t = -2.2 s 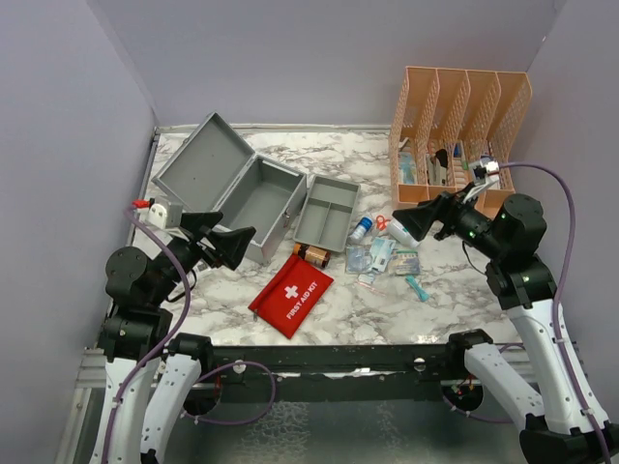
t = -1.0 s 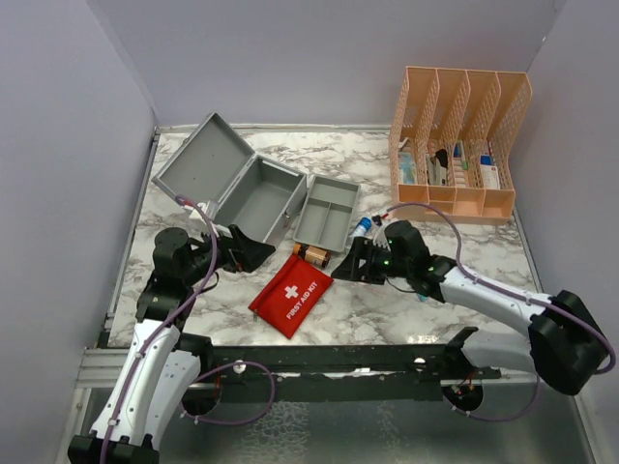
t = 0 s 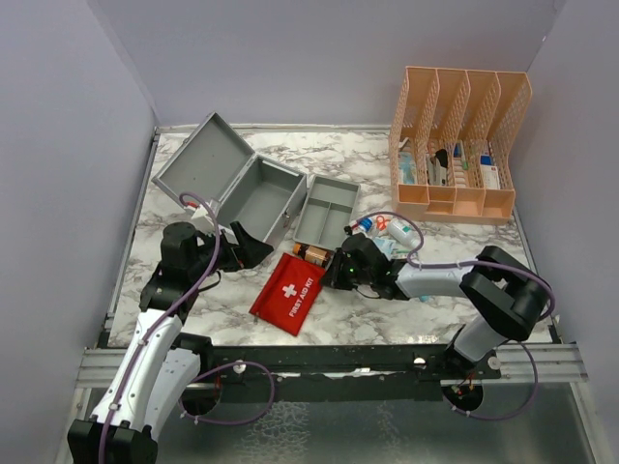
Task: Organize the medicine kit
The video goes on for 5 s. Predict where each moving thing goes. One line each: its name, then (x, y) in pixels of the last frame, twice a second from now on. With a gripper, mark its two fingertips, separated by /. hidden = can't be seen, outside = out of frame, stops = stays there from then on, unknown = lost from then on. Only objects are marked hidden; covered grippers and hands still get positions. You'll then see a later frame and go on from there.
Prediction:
red first aid pouch: (288, 294) (297, 263) (302, 241) (300, 241) (297, 244) (284, 247) (270, 250) (264, 250) (269, 251) stops
robot's left gripper: (250, 249)/(272, 246) (250, 248)/(272, 246) (255, 233)/(272, 235) (269, 225)/(277, 234) (279, 239)/(279, 239) (268, 232)/(268, 232) (258, 244)/(258, 244) (258, 245)/(258, 245) (256, 246)/(256, 246) (251, 253)/(261, 250) (258, 263)/(262, 262)
robot's right gripper: (320, 281)/(321, 281) (323, 255)/(323, 254) (329, 230)/(329, 229) (327, 237)/(328, 236) (323, 237)/(324, 235) (325, 232)/(345, 222) (269, 261)/(290, 251) (256, 259)/(275, 252) (278, 252)/(288, 249) (280, 253)/(281, 252) (275, 259)/(276, 259)

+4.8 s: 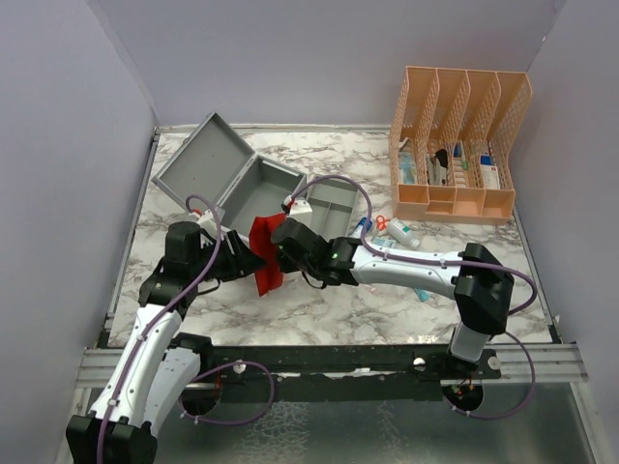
red first aid pouch: (269, 253) (268, 255) (267, 258) (267, 260) (268, 261) (268, 260) (268, 260) (269, 260) (277, 256) (282, 259) (284, 263)
small clear gauze packet: hidden hidden hidden hidden (357, 258) (354, 255) (353, 253) (355, 255) (355, 249) (340, 261) (301, 257)
robot's left gripper: (255, 264)/(265, 261) (255, 261)/(256, 261) (253, 263)/(253, 263) (255, 264)/(255, 264) (258, 266)/(258, 266) (259, 265)/(259, 265) (260, 266)/(260, 266) (261, 266)/(261, 266) (268, 264)/(269, 264) (275, 262)/(275, 262) (278, 264)/(278, 264)
robot's right gripper: (276, 257)/(277, 257) (280, 263)/(289, 262) (284, 260)/(306, 257) (354, 235)/(374, 237) (377, 253)/(393, 256) (364, 262)/(373, 262) (356, 259)/(368, 259) (361, 255)/(362, 255) (370, 243)/(371, 243) (353, 258)/(354, 258) (314, 254)/(315, 254)

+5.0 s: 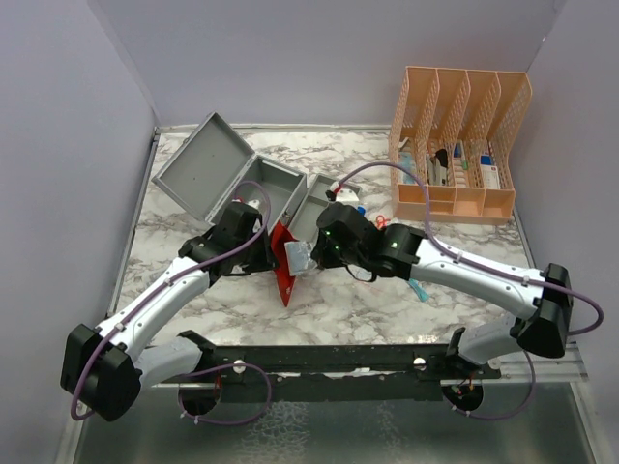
red first aid pouch: (284, 263) (284, 263) (285, 268) (286, 271) (287, 270) (288, 269) (287, 271) (283, 272) (273, 270) stops
small clear gauze packet: (300, 257) (297, 256) (291, 258) (288, 259) (291, 260) (293, 261) (295, 265) (292, 266) (279, 261) stops
robot's left gripper: (278, 264)/(278, 264) (278, 265)/(279, 265) (280, 271)/(280, 271) (281, 274)/(281, 274) (281, 274)/(281, 274) (284, 273)/(284, 273) (281, 276)/(281, 276) (275, 277)/(275, 277) (265, 273)/(265, 273) stops
robot's right gripper: (313, 254)/(314, 254) (310, 254)/(311, 254) (301, 253)/(302, 253) (292, 255)/(297, 255) (302, 250)/(310, 250) (347, 250)/(360, 253) (377, 244)/(391, 250) (376, 251)/(390, 254) (372, 248)/(382, 250) (375, 246)/(377, 246) (379, 249)/(380, 250)

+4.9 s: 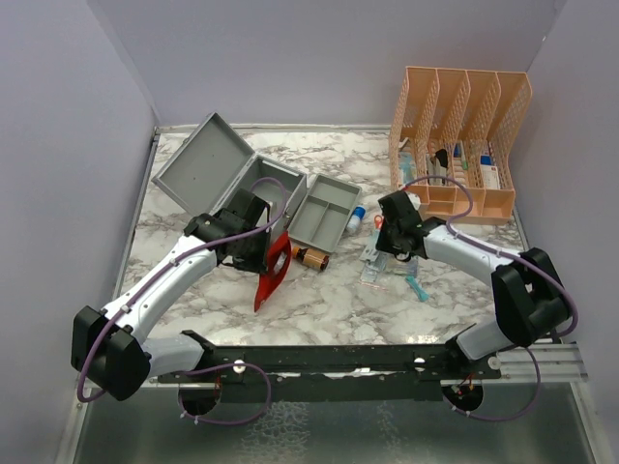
red first aid pouch: (273, 271) (273, 274) (274, 275) (276, 276) (277, 277) (277, 277) (279, 276) (283, 272) (289, 267) stops
small clear gauze packet: (279, 262) (280, 266) hidden hidden hidden hidden hidden hidden (293, 261) stops
light blue and white packet: (372, 246) (361, 247) (329, 264) (298, 280) hidden hidden hidden hidden (296, 258) stops
robot's left gripper: (266, 272)/(267, 272) (269, 272)/(269, 272) (274, 281)/(274, 281) (281, 276)/(281, 276) (284, 275)/(284, 275) (284, 276)/(284, 276) (285, 274)/(285, 274) stops
robot's right gripper: (379, 246)/(380, 247) (367, 248)/(368, 248) (318, 282)/(319, 282) (298, 286)/(299, 286) (291, 278)/(292, 279) (282, 283)/(283, 283) (283, 286)/(284, 286) (285, 277)/(292, 281) (309, 261)/(318, 264) (374, 247)/(392, 252) (396, 258)/(410, 262)

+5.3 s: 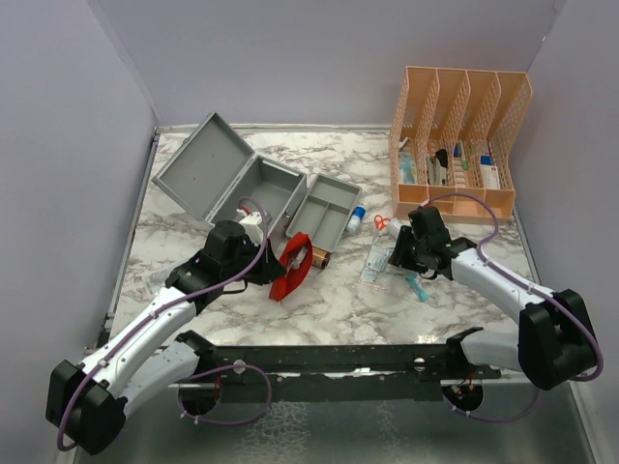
clear zip bag of wipes: (375, 266) (375, 266) (369, 268) (357, 281) (351, 290) (351, 290) (358, 286) (350, 280) (327, 272) (311, 266) (303, 261)
robot's right gripper: (391, 261)/(403, 264) (388, 268)/(397, 271) (386, 270)/(387, 270) (368, 287)/(369, 287) (362, 287)/(375, 288) (358, 278)/(362, 278) (361, 276)/(361, 276) (354, 261)/(355, 261) (335, 258)/(335, 259) (312, 247)/(313, 247) (305, 241)/(306, 241)

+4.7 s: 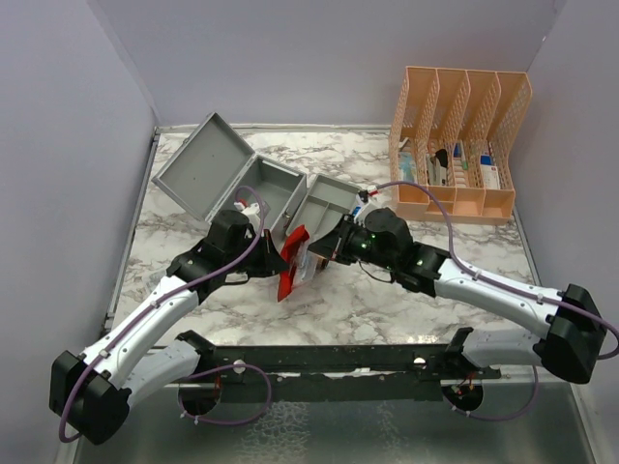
clear zip bag of wipes: (306, 264) (301, 259) (302, 259) (300, 259) (296, 261) (293, 263) (293, 264) (294, 267) hidden hidden hidden
robot's right gripper: (310, 246)/(311, 247) (301, 237)/(302, 237) (299, 248)/(299, 248) (292, 258)/(293, 258) (292, 257)/(299, 258) (295, 267)/(298, 267) (292, 267)/(293, 267) (295, 261)/(296, 261) (290, 273)/(292, 274) (297, 264)/(307, 266) (292, 266)/(296, 267)

